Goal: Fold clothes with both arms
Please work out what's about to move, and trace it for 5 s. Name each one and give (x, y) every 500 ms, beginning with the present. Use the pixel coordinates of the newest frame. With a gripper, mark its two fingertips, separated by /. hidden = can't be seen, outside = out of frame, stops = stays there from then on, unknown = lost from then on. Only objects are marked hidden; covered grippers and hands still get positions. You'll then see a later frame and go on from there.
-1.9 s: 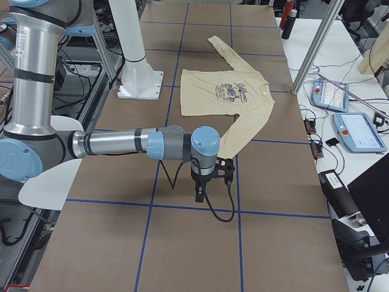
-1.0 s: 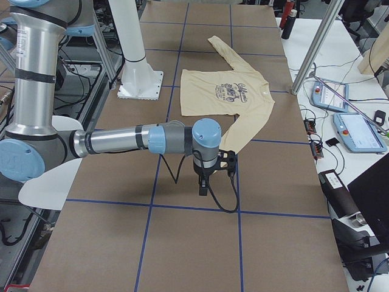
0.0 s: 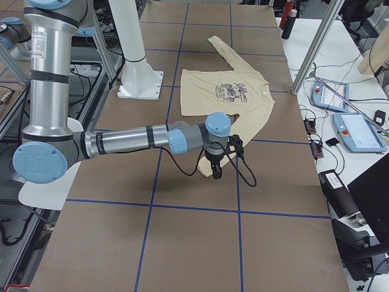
robot's right gripper: (211, 158)/(216, 176) (211, 161)/(218, 176) (208, 161)/(215, 175) (206, 166)/(213, 179) (205, 166)/(211, 178) (205, 167)/(210, 178) (205, 169)/(209, 177) (207, 169)/(207, 170) (209, 158)/(209, 159) (222, 135)/(222, 136) (235, 101)/(235, 101)

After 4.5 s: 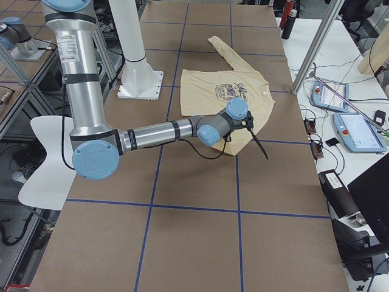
pale yellow long-sleeve shirt: (230, 97) (229, 94) (229, 90) stops
robot's left gripper: outside outside outside outside outside outside outside outside outside outside (229, 0)/(229, 4)
robot's right gripper: (223, 133)/(223, 134) (236, 97)/(236, 97) (248, 56)/(249, 57) (255, 50)/(255, 51) (257, 58)/(257, 58) (256, 58)/(256, 58) (247, 57)/(247, 57) (243, 56)/(243, 56) (242, 50)/(244, 57) (242, 48)/(244, 61) (241, 58)/(242, 70)

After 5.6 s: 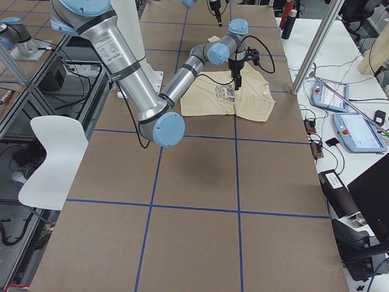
robot's left gripper: (219, 21)/(221, 26) (215, 29)/(217, 35) (215, 31)/(216, 36) (214, 34)/(215, 39) (214, 35)/(214, 39) (213, 35)/(214, 39) (213, 35)/(214, 39) (213, 37)/(214, 40) (213, 39)/(213, 39) (211, 38)/(211, 38) (214, 31)/(214, 31)
robot's right gripper: (233, 77)/(236, 89) (228, 86)/(232, 99) (227, 87)/(231, 100) (227, 86)/(230, 100) (227, 86)/(230, 99) (227, 86)/(230, 99) (227, 86)/(230, 100) (227, 86)/(230, 100) (227, 87)/(230, 100) (225, 90)/(228, 103) (222, 99)/(224, 112)

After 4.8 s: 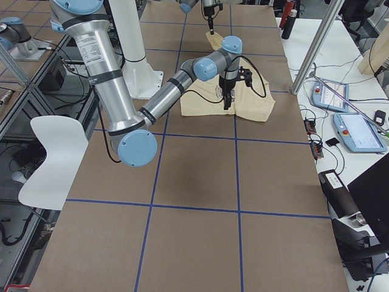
robot's left gripper: (211, 35)/(211, 35) (223, 23)/(223, 23) (234, 19)/(234, 19) (235, 16)/(235, 15) (234, 34)/(234, 34) (243, 48)/(243, 48) (240, 67)/(240, 67) (238, 85)/(238, 85) (238, 87)/(239, 88) (237, 82)/(240, 83) (227, 68)/(230, 69)
robot's right gripper: (223, 95)/(226, 109) (216, 105)/(219, 118) (214, 108)/(216, 121) (214, 108)/(216, 121) (214, 107)/(216, 121) (214, 108)/(217, 121) (214, 109)/(217, 122) (216, 109)/(218, 123) (217, 108)/(219, 121) (216, 106)/(218, 120) (217, 102)/(218, 116)

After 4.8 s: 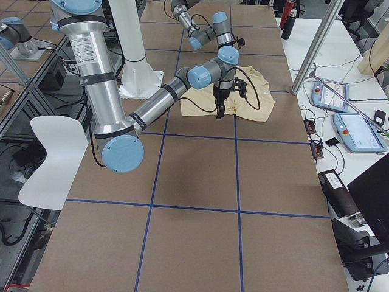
robot's left gripper: (231, 75)/(234, 75) (220, 59)/(223, 60) (213, 52)/(215, 53) stops
robot's right gripper: (216, 104)/(218, 118) (211, 100)/(210, 115) (195, 103)/(194, 116) (186, 106)/(185, 118) (184, 105)/(183, 116) (186, 108)/(185, 118) (186, 108)/(185, 117) (185, 110)/(185, 117) (185, 110)/(185, 116) (185, 112)/(185, 112) (185, 111)/(185, 111)

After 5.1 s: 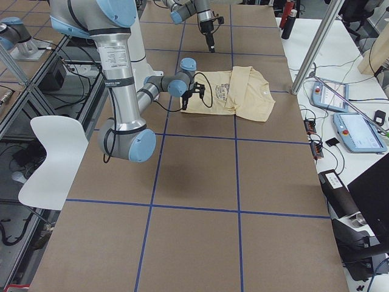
robot's left gripper: (211, 52)/(213, 53) (202, 58)/(204, 61) (191, 63)/(193, 68) (186, 65)/(188, 71) (185, 66)/(187, 72) (184, 68)/(186, 73) (185, 69)/(186, 73) (185, 71)/(185, 71) (185, 69)/(185, 69) stops
robot's right gripper: (184, 110)/(184, 110) (183, 104)/(183, 104) (185, 104)/(185, 104) (187, 103)/(187, 103) stops

